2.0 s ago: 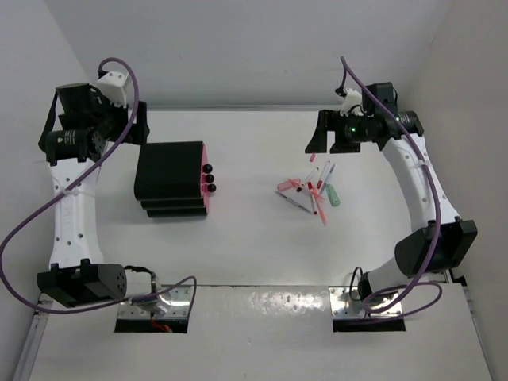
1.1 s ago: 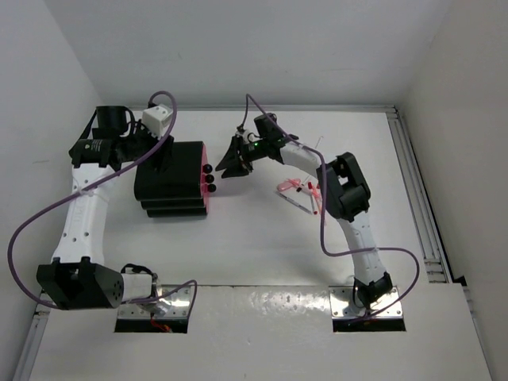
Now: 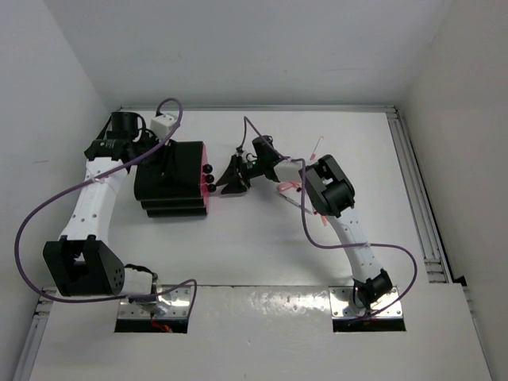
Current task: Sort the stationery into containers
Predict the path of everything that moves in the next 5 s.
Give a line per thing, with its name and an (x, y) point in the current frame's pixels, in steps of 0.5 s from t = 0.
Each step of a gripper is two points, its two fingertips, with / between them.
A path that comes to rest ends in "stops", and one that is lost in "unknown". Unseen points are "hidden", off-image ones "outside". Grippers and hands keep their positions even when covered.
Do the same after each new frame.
pink drawer with black knob: (189, 190) (189, 190) (189, 190) (205, 189) (221, 190) (227, 190) stops
robot's left gripper: (168, 164)/(177, 169) (169, 167)/(178, 171) (168, 167)/(176, 172) (162, 164)/(171, 168) (161, 163)/(171, 167) (159, 160)/(174, 166) (162, 145)/(178, 154) (156, 145)/(178, 156) (152, 146)/(175, 156) stops
robot's right gripper: (217, 186)/(221, 192) (211, 187)/(215, 192) (212, 188)/(215, 191) (230, 187)/(232, 190) (248, 189)/(251, 192) (254, 181)/(261, 187) (295, 153)/(298, 154) (335, 171)/(336, 171) (325, 161)/(329, 161) (324, 166)/(328, 166) (323, 174)/(327, 174)

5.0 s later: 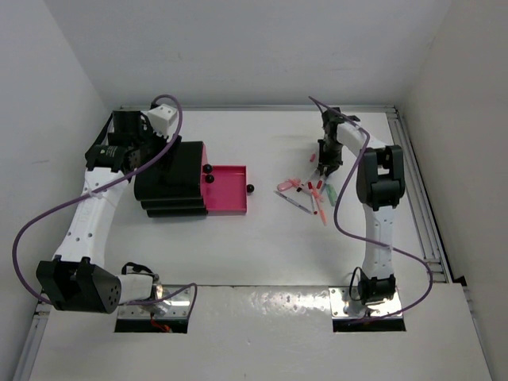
white marker with red cap: (323, 175) (323, 175) (322, 171) (279, 159) (230, 180) (231, 190) (240, 193) stops
white marker with pink cap: (317, 149) (317, 149) (317, 149) (317, 149) (317, 149) (317, 149) (317, 149) (317, 149) (317, 149) (317, 150) (279, 160)
robot's right gripper: (323, 174)/(327, 174) (323, 172)/(324, 172) (322, 168)/(322, 168) (266, 153)/(267, 153) (228, 178)/(229, 178) (227, 182)/(237, 184) (294, 129)/(301, 132) (316, 142)/(324, 144) (319, 148)/(323, 149) (320, 149)/(320, 149) (279, 152)/(279, 152)

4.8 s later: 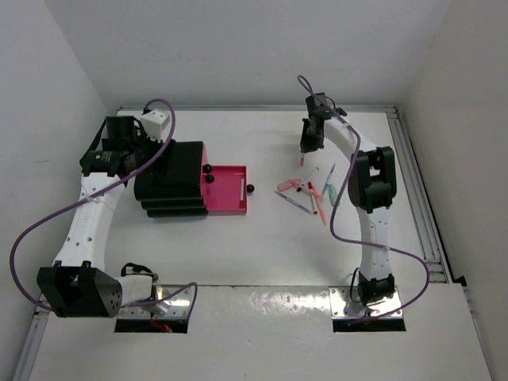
white marker with pink cap: (304, 151) (243, 173) (237, 186) (235, 192) stops
white marker with black cap: (307, 179) (307, 179) (307, 179) (307, 179) (307, 179) (307, 179) (307, 175) (306, 163) (278, 162) (230, 183) (232, 192)
robot's right gripper: (304, 150)/(304, 150) (245, 171)/(245, 171) (230, 182)/(233, 183) (248, 178)/(250, 177) (316, 178)/(323, 180) (312, 171)/(321, 174) (310, 174)/(314, 175) (308, 159)/(308, 159) (286, 140)/(286, 140) (232, 174)/(232, 174) (227, 180)/(231, 180)

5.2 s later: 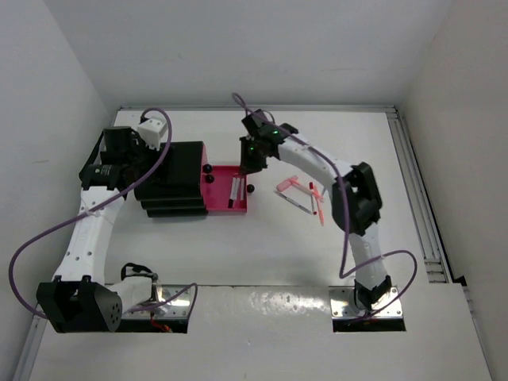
white marker with red cap: (313, 198) (313, 198) (313, 198) (313, 198) (313, 198) (309, 186) hidden (283, 236) (275, 234) stops
slim coral highlighter pen: (307, 190) (307, 190) (307, 190) (309, 187) (312, 181) (320, 165) (324, 152) (327, 144) (329, 138) (328, 141) (327, 144)
robot's left gripper: (148, 162)/(172, 170) (147, 161)/(171, 170) (147, 163)/(171, 172) (146, 164)/(170, 173) (147, 165)/(170, 174) (148, 164)/(171, 174) (151, 166)/(174, 175) (154, 167)/(176, 175) (153, 168)/(176, 177) (154, 167)/(177, 177) (156, 173)/(178, 183)
robot's right gripper: (242, 171)/(244, 171) (320, 201)/(321, 201) (317, 201)/(320, 201) (312, 198)/(316, 197) (312, 194)/(313, 194) (303, 184)/(304, 183) (302, 251)/(301, 251) (279, 239)/(277, 238) (279, 230)/(267, 223) (270, 188)/(275, 185) (276, 227)/(290, 231)

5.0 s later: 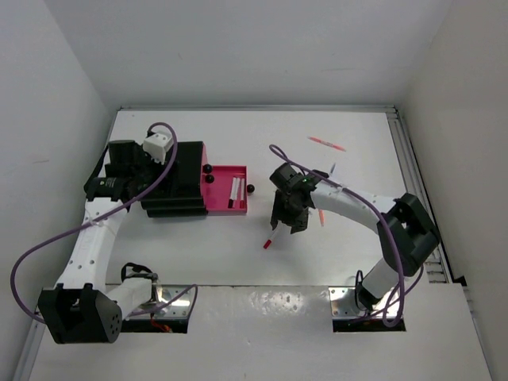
pink drawer with black knob: (227, 190) (227, 190) (227, 190) (227, 190) (227, 190) (227, 190) (227, 190) (227, 190) (226, 190) (222, 190) (209, 190)
white marker with red cap: (242, 193) (242, 193) (242, 193) (242, 193) (242, 193) (242, 193) (242, 193) (242, 193) (241, 194) (238, 195) (225, 194)
white marker with pink cap: (236, 193) (236, 193) (236, 193) (236, 193) (236, 193) (236, 193) (236, 193) (236, 193) (235, 193) (233, 194) (220, 193)
white marker with black cap: (233, 193) (233, 193) (233, 193) (233, 193) (233, 193) (233, 193) (233, 193) (233, 193) (232, 193) (230, 194) (217, 193)
white marker with red cap: (275, 234) (275, 234) (275, 235) (257, 215) (234, 188) (221, 181) (229, 193) (229, 193) (228, 193) (225, 194) (212, 193)
slim coral highlighter pen: (327, 144) (325, 148) (323, 151) (322, 153) (322, 155) (321, 156) hidden hidden hidden (321, 157) (321, 157)
robot's right gripper: (276, 227)/(290, 231) (274, 229)/(285, 233) (277, 234)/(277, 234) (253, 171)/(253, 171) (228, 174)/(228, 174) (220, 182)/(222, 182) (238, 163)/(239, 163) (267, 178)/(267, 178) (259, 189)/(261, 189) (244, 198)/(251, 200) (232, 194)/(238, 197)

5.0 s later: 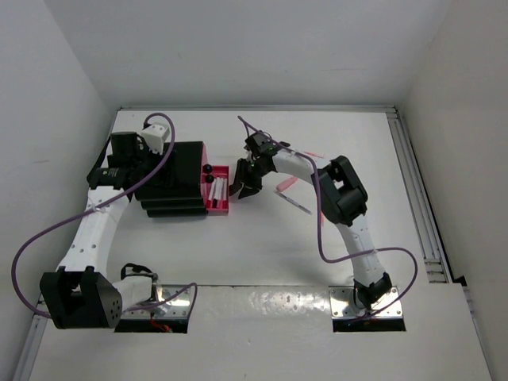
pink drawer with black knob: (209, 190) (196, 190) (189, 190) stops
pink drawer with black knob: (186, 179) (186, 179) (185, 179) (184, 179) (184, 179) (184, 179) (184, 179) (191, 179) (209, 179) (217, 179) (216, 179)
robot's right gripper: (232, 194)/(238, 197) (219, 192)/(226, 195) (209, 192)/(215, 195) (225, 189)/(229, 192) (216, 178)/(220, 182) (210, 170)/(215, 176) (206, 178)/(210, 183) (212, 179)/(214, 182) (235, 179)/(237, 182) (238, 178)/(244, 187) (259, 170)/(265, 175)

